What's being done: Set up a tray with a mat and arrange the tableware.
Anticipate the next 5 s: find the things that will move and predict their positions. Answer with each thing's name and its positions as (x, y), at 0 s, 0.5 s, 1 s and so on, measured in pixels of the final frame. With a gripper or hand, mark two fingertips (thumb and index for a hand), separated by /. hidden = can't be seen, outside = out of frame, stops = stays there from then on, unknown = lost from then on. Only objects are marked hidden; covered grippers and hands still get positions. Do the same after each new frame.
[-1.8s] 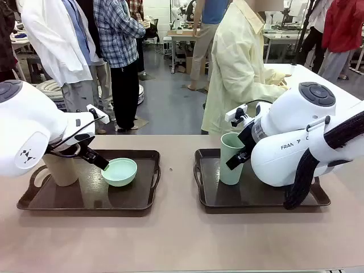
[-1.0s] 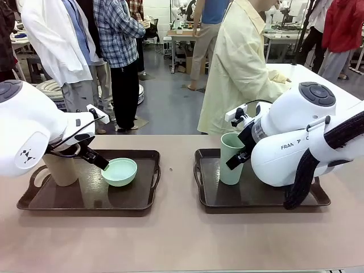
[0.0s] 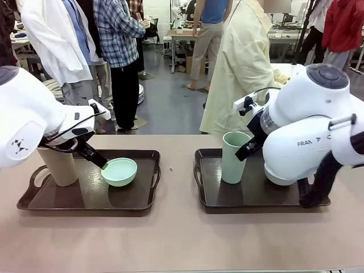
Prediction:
pinkish beige cloth mat: hidden hidden (295, 76) (296, 75) (286, 77) (277, 81) (252, 87) (224, 95) (196, 102) (163, 101) (129, 99)
hand on the left: outside outside outside (290, 66)/(295, 69) (281, 66)/(285, 71) (276, 70)/(278, 74) (250, 76)/(251, 81) (219, 83)/(217, 88) (187, 91)/(184, 95) (157, 90)/(153, 94) (124, 89)/(121, 93)
hand on the right: outside outside outside (303, 75)/(309, 79) (289, 75)/(294, 80) (274, 77)/(278, 83) (253, 83)/(256, 90) (231, 90)/(232, 97) (210, 97)/(208, 104) (176, 98)/(174, 105) (141, 95)/(139, 103)
robot's left gripper: (105, 167)/(87, 153) (86, 161)/(64, 149) (75, 142)/(49, 138) (37, 133)/(17, 140) outside outside stops
robot's right gripper: (261, 145)/(240, 158) (275, 158)/(248, 170) (296, 153)/(263, 158) (335, 129)/(307, 119) outside outside outside stops

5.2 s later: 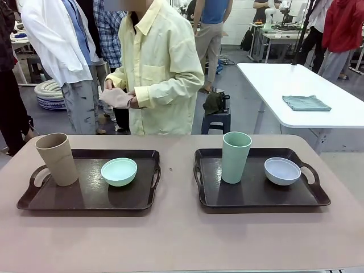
pinkish beige cloth mat: (116, 98) (113, 109) (109, 116) (103, 118) (101, 118) (102, 118) (114, 113) (120, 109) (128, 109) (123, 107) (122, 110)
hand on the left: (111, 89)/(109, 92) (102, 98)/(98, 101) (92, 106)/(88, 109) (83, 111)/(78, 114) (80, 111)/(75, 115) (81, 110)/(76, 115) (93, 111)/(89, 117) (101, 111)/(100, 122) (113, 85)/(113, 97) (114, 81)/(112, 92) (114, 82)/(113, 93)
hand on the right: (128, 94)/(126, 102) (129, 103)/(128, 112) (128, 110)/(127, 118) (122, 111)/(123, 118) (120, 109)/(121, 117) (120, 107)/(122, 115) (129, 96)/(130, 105) (129, 86)/(131, 95) (123, 83)/(122, 91) (118, 83)/(119, 91) (118, 84)/(121, 92)
robot's left gripper: outside outside outside outside outside outside outside outside outside outside (2, 137)/(10, 130)
robot's right gripper: outside outside outside outside outside outside outside outside/(349, 125) (304, 132)/(280, 132) (259, 128)/(229, 133) (236, 135)/(205, 136)

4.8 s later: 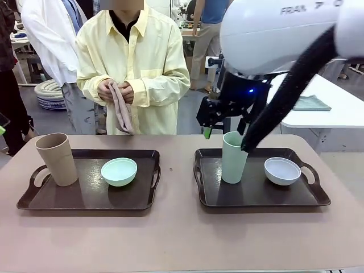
pinkish beige cloth mat: (121, 109) (123, 111) (125, 113) (125, 114) (120, 115) (118, 106) (111, 95) (109, 92) (114, 97) (121, 100) (123, 96)
hand on the left: (113, 82)/(113, 93) (115, 82)/(114, 92) (117, 84)/(115, 94) (115, 89)/(115, 97) (105, 93)/(107, 100) (86, 81)/(89, 89) (74, 60)/(77, 68) (86, 47)/(86, 55) (106, 50)/(103, 56) (116, 60)/(113, 66) (112, 74)/(111, 79)
hand on the right: (118, 85)/(121, 92) (118, 82)/(122, 93) (120, 87)/(122, 94) (123, 91)/(125, 98) outside outside outside outside outside (119, 58)/(118, 64) (121, 58)/(120, 64)
robot's left gripper: (2, 134)/(7, 124) (2, 134)/(9, 126) (2, 135)/(14, 124) (10, 132)/(30, 115) (14, 128)/(35, 114) (16, 129)/(37, 114) (17, 132)/(38, 118) (30, 142)/(48, 126) (26, 141)/(37, 123) (21, 135)/(34, 119) (22, 141)/(35, 125)
robot's right gripper: (240, 133)/(208, 136) (235, 134)/(204, 136) (219, 136)/(188, 139) (177, 144)/(148, 150) (159, 155)/(132, 162) (160, 153)/(133, 160) (159, 155)/(131, 163) (157, 163)/(131, 170) stops

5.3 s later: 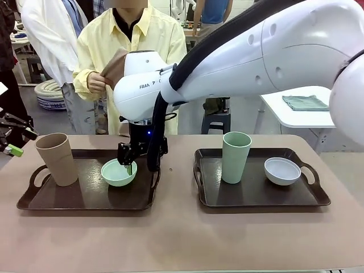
beige cup: (58, 159) (58, 159) (58, 159) (58, 160) (59, 160) (61, 161) (61, 160) (61, 159) (51, 138) (38, 112) (25, 86)
mint green bowl: (119, 172) (119, 172) (119, 172) (119, 172) (119, 172) (119, 172) (118, 172) (118, 171) (113, 155) (107, 134) (102, 114)
pinkish beige cloth mat: (124, 91) (113, 90) (106, 91) (109, 95) (116, 99) (116, 100) (117, 102) (117, 103) (117, 96) (117, 86) (117, 77)
hand on the left: (108, 79)/(106, 84) (94, 52)/(93, 59) (92, 46)/(90, 52) (100, 54)/(97, 60) (111, 63)/(109, 69) (112, 66)/(109, 72) (105, 71)/(101, 76) (96, 76)/(92, 81) (83, 62)/(82, 68) (70, 44)/(71, 50) (57, 25)/(61, 33)
hand on the right: outside outside outside outside (113, 69)/(111, 75) (113, 71)/(110, 77) outside outside outside outside (180, 31)/(177, 37)
robot's left gripper: (23, 154)/(37, 139) (25, 158)/(38, 142) (35, 159)/(48, 144) (42, 162)/(54, 146) (54, 166)/(66, 149) (59, 170)/(71, 155) (61, 168)/(71, 153) (68, 163)/(70, 159) (59, 161)/(69, 146) (34, 114)/(46, 97) (21, 90)/(33, 74)
robot's right gripper: (157, 167)/(131, 173) (151, 169)/(125, 175) (150, 166)/(125, 172) (149, 166)/(124, 171) (151, 167)/(126, 171) (148, 167)/(126, 169) (141, 170)/(128, 172) (136, 172)/(134, 173) (136, 170)/(135, 170) (127, 127)/(126, 128) (125, 110)/(124, 110)

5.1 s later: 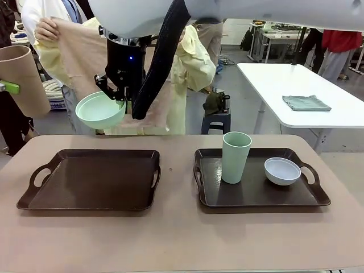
beige cup: (22, 81) (23, 82) (23, 82) (23, 82) (23, 82) (23, 82) (23, 82) (23, 82) (29, 96) (40, 119) (49, 135)
mint green bowl: (101, 110) (100, 111) (100, 111) (100, 111) (100, 111) (100, 111) (100, 111) (100, 111) (103, 124) (108, 144) (112, 158)
pinkish beige cloth mat: (117, 75) (113, 97) (103, 122) (90, 151) (87, 179) (88, 190) (89, 188) stops
hand on the left: (55, 21)/(59, 29) (50, 51)/(52, 58) (36, 90)/(36, 98) (16, 136)/(13, 145) (11, 166)/(5, 179) (38, 158)/(32, 168) (61, 146)/(55, 150) (76, 136)/(71, 139) outside outside outside
hand on the right: (180, 31)/(177, 37) (172, 60)/(168, 67) (163, 97)/(159, 105) (153, 138)/(151, 147) (145, 170)/(154, 182) (149, 159)/(160, 170) (157, 146)/(163, 151) (159, 134)/(163, 138) outside outside outside
robot's left gripper: (21, 91)/(33, 75) (22, 92)/(34, 76) (22, 92)/(34, 76) (22, 92)/(34, 76) (22, 92)/(34, 76) (22, 92)/(34, 76) (22, 92)/(34, 76) (22, 92)/(34, 76) (22, 93)/(34, 77) (40, 128)/(51, 113) (48, 143)/(58, 128)
robot's right gripper: (125, 111)/(123, 111) (125, 112)/(123, 112) (125, 112)/(123, 112) (124, 112)/(123, 112) (124, 112)/(123, 112) (124, 112)/(123, 112) (124, 112)/(123, 112) (124, 112)/(123, 112) (125, 113)/(123, 113) (127, 139)/(125, 139) (132, 162)/(130, 162)

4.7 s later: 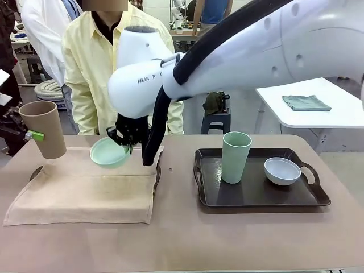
beige cup: (44, 129) (52, 140) (57, 147) (60, 151) (64, 155) (67, 158) stops
mint green bowl: (110, 152) (112, 163) (113, 167) (113, 169) (115, 173) stops
hand on the left: outside outside outside outside outside outside outside outside (276, 82)/(279, 86) (290, 83)/(293, 89) (298, 85)/(302, 88)
robot's left gripper: (45, 138)/(55, 123) (52, 147)/(61, 132) (58, 158)/(68, 144) (59, 159)/(69, 145) (65, 165)/(75, 149) (65, 170)/(77, 152) (64, 171)/(74, 153) (47, 171)/(56, 153) (25, 157)/(24, 139) (36, 132)/(21, 113) (43, 102)/(24, 87)
robot's right gripper: (129, 152)/(128, 152) (132, 165)/(131, 165) (130, 167)/(129, 167) (131, 168)/(129, 168) (132, 173)/(131, 174) (133, 172)/(127, 173) (140, 167)/(119, 170) (143, 164)/(125, 166) (164, 155)/(145, 158) (196, 129)/(175, 133) (204, 121)/(180, 124)

